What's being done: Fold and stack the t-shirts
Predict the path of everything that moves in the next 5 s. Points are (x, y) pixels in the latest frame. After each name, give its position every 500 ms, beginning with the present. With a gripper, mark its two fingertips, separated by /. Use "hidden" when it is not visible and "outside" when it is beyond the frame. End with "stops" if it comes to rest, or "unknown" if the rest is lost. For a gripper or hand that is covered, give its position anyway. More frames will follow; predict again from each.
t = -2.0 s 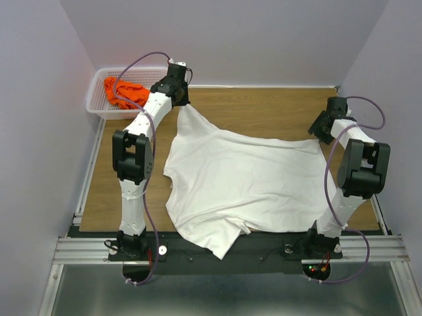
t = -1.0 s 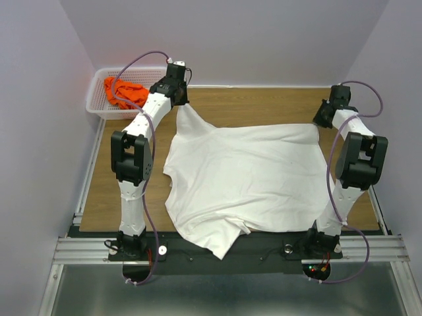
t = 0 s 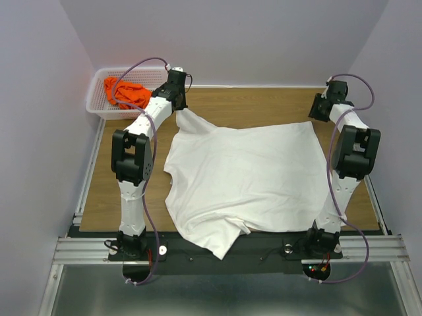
white t-shirt: (243, 177) (243, 177) (243, 175) (244, 173) (245, 171) (245, 169) (245, 171) (245, 171) (245, 173) (245, 181) (246, 185)
robot's left gripper: (178, 107)/(178, 107) (178, 106)/(178, 106) (179, 101)/(179, 101) (179, 103)/(179, 103) (179, 101)/(179, 101) (179, 96)/(179, 96) (178, 102)/(178, 102) (179, 111)/(179, 111) (178, 113)/(178, 113) (182, 135)/(182, 135) (184, 148)/(184, 148)
robot's right gripper: (309, 116)/(315, 118) (306, 120)/(311, 121) (308, 121)/(310, 121) (309, 121)/(309, 121) (313, 112)/(313, 112) (316, 108)/(316, 108) (319, 119)/(319, 119) (326, 116)/(326, 116) (327, 121)/(327, 121) (328, 133)/(328, 133) (327, 139)/(327, 139)

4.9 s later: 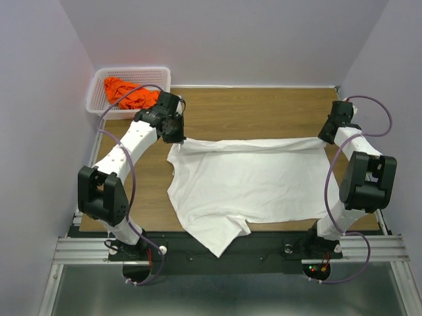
robot's left gripper: (183, 142)/(183, 142) (188, 172)/(188, 172) (179, 173)/(196, 172) (168, 154)/(182, 149) (176, 144)/(183, 142) (175, 147)/(179, 146) (173, 148)/(176, 146) (173, 141)/(173, 141) (167, 137)/(178, 134) (187, 133)/(205, 136) (200, 140)/(215, 144)
robot's right gripper: (327, 139)/(327, 139) (324, 145)/(324, 145) (320, 145)/(328, 150) (314, 137)/(322, 142) (310, 139)/(316, 143) (311, 138)/(317, 142) (312, 138)/(317, 141) (319, 133)/(325, 137) (323, 129)/(329, 133) (312, 130)/(320, 136) (306, 131)/(314, 137)

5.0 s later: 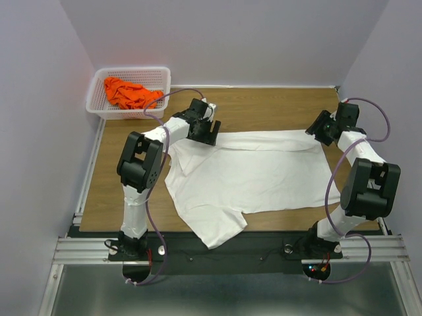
robot's left gripper: (200, 140)/(215, 144) (206, 145)/(214, 147) (206, 143)/(216, 146) (207, 146)/(213, 148) (215, 158)/(215, 158) (211, 171)/(223, 177) (193, 147)/(207, 149) (184, 135)/(186, 134) (175, 133)/(177, 132) (172, 131)/(186, 128) (189, 128)/(205, 130)
robot's right gripper: (306, 131)/(314, 137) (306, 131)/(314, 137) (306, 131)/(314, 137) (306, 131)/(314, 137) (305, 131)/(314, 137) (304, 133)/(312, 139) (304, 128)/(312, 133) (302, 133)/(305, 135) (305, 129)/(308, 131) (310, 125)/(315, 128) (318, 127)/(325, 134)

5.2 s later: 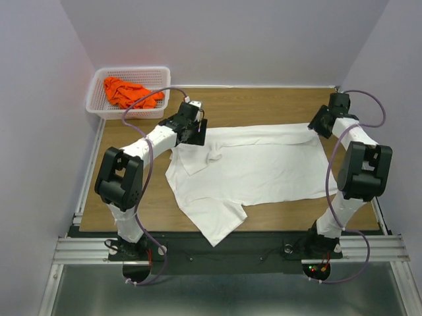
robot's left gripper: (185, 139)/(201, 141) (178, 144)/(194, 146) (180, 143)/(196, 145) (187, 145)/(203, 149) (196, 143)/(212, 149) (197, 145)/(213, 152) (198, 146)/(213, 153) (202, 147)/(217, 154) (211, 152)/(223, 160) (216, 157)/(220, 160) (216, 158)/(216, 158)
robot's right gripper: (309, 128)/(317, 133) (294, 131)/(302, 134) (294, 145)/(301, 148) (308, 135)/(318, 145) (314, 136)/(318, 147) (312, 139)/(315, 146) (315, 142)/(315, 142) (315, 150)/(315, 150) (314, 151)/(314, 151) (315, 148)/(315, 148) (318, 142)/(318, 142)

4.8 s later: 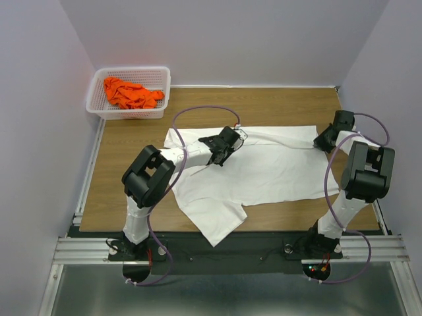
white t-shirt: (245, 171) (247, 172) (247, 172) (247, 172) (247, 172) (248, 170) (250, 165) stops
robot's left gripper: (217, 157)/(217, 157) (215, 157)/(215, 157) (212, 159)/(212, 159) (206, 157)/(215, 166) (173, 125)/(183, 126) (180, 130)/(184, 129) (177, 125)/(182, 124) (176, 119)/(191, 117) (182, 140)/(194, 139) (185, 151)/(194, 150) (190, 150)/(191, 150)
robot's right gripper: (316, 145)/(316, 145) (321, 139)/(321, 139) (322, 140)/(322, 140) (321, 144)/(324, 147) (322, 121)/(326, 124) (312, 130)/(314, 131) (320, 123)/(321, 125) (310, 120)/(314, 123) (241, 132)/(245, 131) (227, 145)/(232, 145) (227, 146)/(231, 145)

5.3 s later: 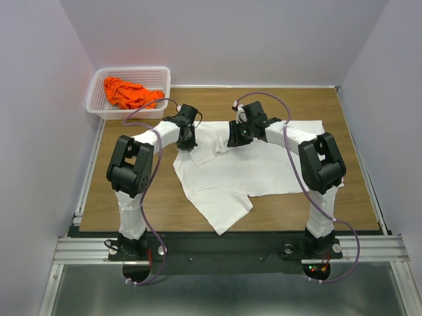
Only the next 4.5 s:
robot's left gripper: (190, 150)/(190, 150) (187, 148)/(187, 148) (186, 146)/(186, 146) (183, 146)/(183, 146) (176, 151)/(189, 152) (181, 156)/(195, 156) (185, 154)/(197, 153) (185, 156)/(197, 156) (188, 157)/(194, 156) (188, 159)/(194, 159)
robot's right gripper: (227, 146)/(231, 145) (224, 148)/(228, 146) (223, 149)/(227, 148) (218, 153)/(222, 152) (247, 145)/(252, 144) (228, 150)/(233, 151) (222, 148)/(226, 151) (221, 152)/(224, 153) (222, 153)/(222, 153) (222, 149)/(222, 149)

